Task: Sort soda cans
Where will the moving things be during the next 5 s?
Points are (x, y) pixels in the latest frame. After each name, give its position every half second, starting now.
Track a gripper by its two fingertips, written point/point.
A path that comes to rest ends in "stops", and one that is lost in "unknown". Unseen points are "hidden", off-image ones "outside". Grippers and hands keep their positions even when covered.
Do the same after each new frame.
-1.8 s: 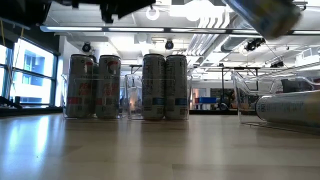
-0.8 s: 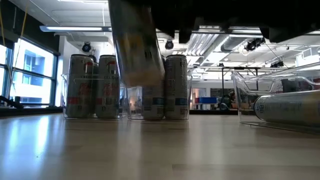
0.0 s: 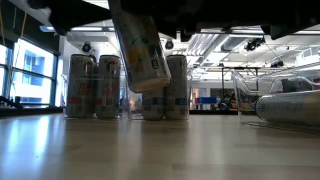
Celsius Tropical Vibe can: (138, 41) (140, 43) (139, 46) (119, 65) (120, 64) (122, 74) (126, 75) stops
Celsius Tropical Vibe can: (294, 109) (294, 109) (294, 109) (294, 109) (294, 109) (294, 109) (294, 109) (293, 109) (292, 109) (290, 93) (274, 46)
robot's left gripper: (114, 13)/outside (140, 14)/outside (139, 11)/outside (134, 30)/(137, 10) (137, 35)/(143, 20) (139, 51)/(147, 36) (146, 18)/outside (146, 17)/outside (146, 16)/outside (146, 17)/outside (145, 0)/outside
robot's right gripper: (124, 2)/(134, 16) (125, 6)/(134, 19) (125, 13)/(136, 24) (138, 34)/(145, 47) (211, 5)/(212, 24) (257, 42)/(263, 58) (273, 71)/(286, 77) (275, 99)/(289, 97) (272, 115)/(284, 110) (266, 102)/(272, 100) (253, 36)/(258, 45)

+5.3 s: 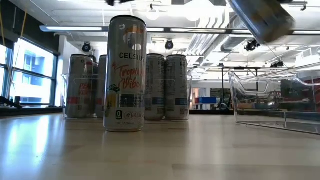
Celsius Tropical Vibe can: (256, 11) (238, 5) (229, 1) (226, 3) (203, 5) (187, 6) (186, 5) (207, 9) (265, 19) (309, 49) (319, 72)
robot's left gripper: outside outside outside outside outside outside outside (210, 8)/outside (194, 33)/(201, 11) (192, 21)/outside (194, 16)/outside
robot's right gripper: outside/(239, 1) outside outside outside outside outside outside outside outside/(265, 8) outside/(317, 42) outside

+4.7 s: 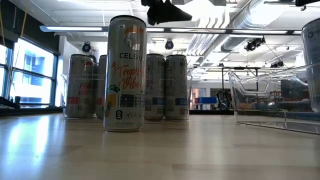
Celsius Tropical Vibe can: (126, 75) (126, 75) (126, 75) (126, 75) (126, 75) (126, 75) (126, 75) (126, 75) (126, 75) (126, 75) (171, 42)
Celsius Tropical Vibe can: (318, 65) (319, 76) (319, 78) stops
robot's left gripper: (192, 19)/outside (194, 16)/outside (194, 16)/outside (194, 16)/outside (193, 17)/outside (191, 2)/outside outside (72, 44)/(69, 19) (108, 87)/(113, 87) (129, 79)/(139, 79) (126, 54)/(138, 42)
robot's right gripper: outside outside outside outside outside outside outside outside (121, 8)/(128, 35) (121, 22)/(125, 42) (157, 14)/(158, 29)

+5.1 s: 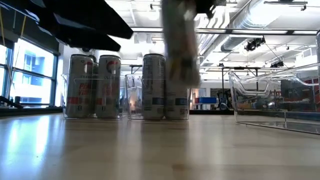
Celsius Tropical Vibe can: (180, 36) (270, 16) (296, 50) (296, 67) (304, 70) (311, 72) (315, 73) (315, 73) (307, 74) (284, 77) (259, 82)
Celsius Tropical Vibe can: (319, 80) (319, 80) (319, 80) (319, 80) hidden hidden hidden hidden hidden (310, 69) (278, 75)
clear plastic bin: (293, 99) (293, 99) (293, 99) (293, 99) (293, 99) (294, 99) (294, 99) (294, 99) (291, 99) (283, 99) (269, 98)
robot's left gripper: (122, 48)/(134, 36) (119, 46)/(132, 35) (128, 55)/(145, 46) (132, 57)/(149, 47) (132, 57)/(150, 46) (133, 55)/(151, 44) (140, 59)/(161, 49) (145, 55)/(166, 45) stops
robot's right gripper: outside/(172, 14) outside (290, 7)/(277, 25) (293, 20)/(276, 41) outside/(277, 11) outside outside outside outside outside outside

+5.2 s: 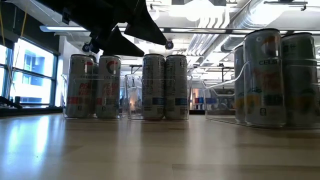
Celsius Tropical Vibe can: (264, 78) (245, 81) (225, 85) (218, 86) (212, 87) (207, 88) stops
Celsius Tropical Vibe can: (299, 80) (276, 83) (253, 86) (244, 87) (239, 88) (233, 89) stops
clear plastic bin: (262, 98) (249, 98) (236, 98) (231, 98) (228, 98) (225, 98) stops
robot's left gripper: (145, 54)/(166, 43) (145, 54)/(166, 43) (145, 54)/(166, 43) (146, 54)/(167, 43) (146, 54)/(167, 43) (146, 53)/(167, 40) (136, 37)/(153, 11) (144, 2)/outside outside (101, 5)/outside (96, 10)/outside
robot's right gripper: outside (290, 111)/(290, 111) (260, 107)/(260, 107) (236, 108)/(236, 108) (230, 106)/(230, 106) (228, 102)/(228, 102) (259, 45)/(259, 45) outside (309, 13)/(309, 13) (293, 15)/(293, 15) (265, 28)/(265, 28)

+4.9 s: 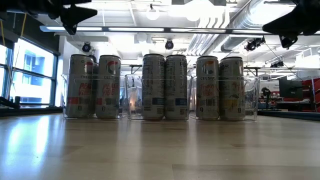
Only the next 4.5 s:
robot's left gripper: (98, 11)/(93, 0) (85, 8)/outside (87, 22)/(81, 13) (83, 30)/(74, 22) (83, 41)/(75, 33) (84, 44)/(78, 36) (82, 40)/(76, 32) (83, 38)/(77, 29) (84, 40)/(79, 31) (83, 45)/(77, 40)
robot's right gripper: (264, 28)/(264, 28) (267, 22)/(267, 22) (262, 30)/(262, 30) (255, 28)/(255, 28) (250, 47)/(250, 47) (248, 52)/(248, 52) stops

